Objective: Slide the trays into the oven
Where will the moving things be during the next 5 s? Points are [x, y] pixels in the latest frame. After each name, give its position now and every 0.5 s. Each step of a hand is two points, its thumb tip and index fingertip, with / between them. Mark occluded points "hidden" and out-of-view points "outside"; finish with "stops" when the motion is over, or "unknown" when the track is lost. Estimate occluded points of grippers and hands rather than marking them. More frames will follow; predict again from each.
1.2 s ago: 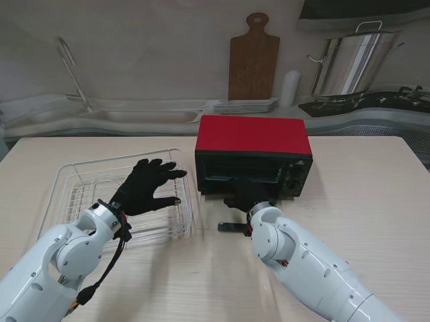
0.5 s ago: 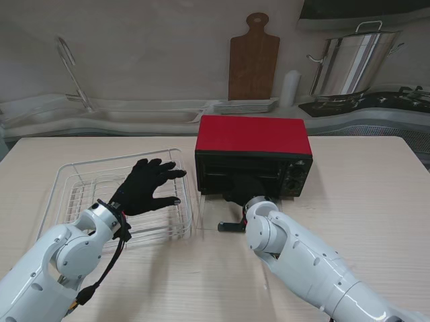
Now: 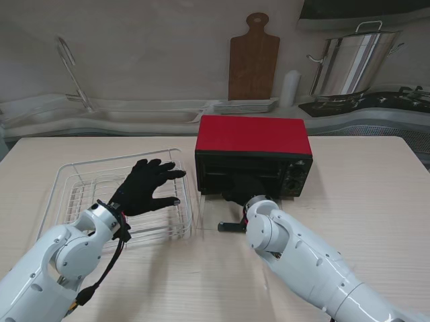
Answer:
glass oven door with black handle: [241, 214] [241, 214] [241, 214] [241, 214] [241, 214] [241, 213] [241, 204] [241, 190] [241, 176] stops
left hand: [179, 201]/[185, 173] [177, 202]/[183, 174] [178, 204]/[185, 175] [180, 207]/[187, 177] [181, 208]/[188, 178] [181, 208]/[188, 178] [181, 208]/[188, 178] [180, 207]/[187, 177] [178, 207]/[185, 177] [179, 209]/[185, 179] [187, 218]/[189, 186]
right hand: [222, 195]/[226, 176] [223, 206]/[228, 185] [225, 239]/[224, 220] [226, 265]/[221, 245] [226, 269]/[221, 246] [228, 266]/[225, 238] [230, 253]/[228, 222] [229, 228]/[226, 197] [227, 202]/[221, 174] [226, 198]/[222, 172] [225, 216]/[226, 186]

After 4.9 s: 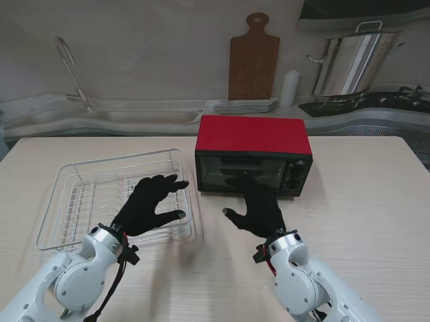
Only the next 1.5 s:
left hand: [185, 215]/[188, 183] [195, 227]/[194, 195] [201, 233]/[199, 201] [204, 236]/[202, 205]
right hand: [224, 211]/[226, 180] [229, 235]/[229, 203] [234, 242]/[234, 209] [238, 246]/[238, 211]

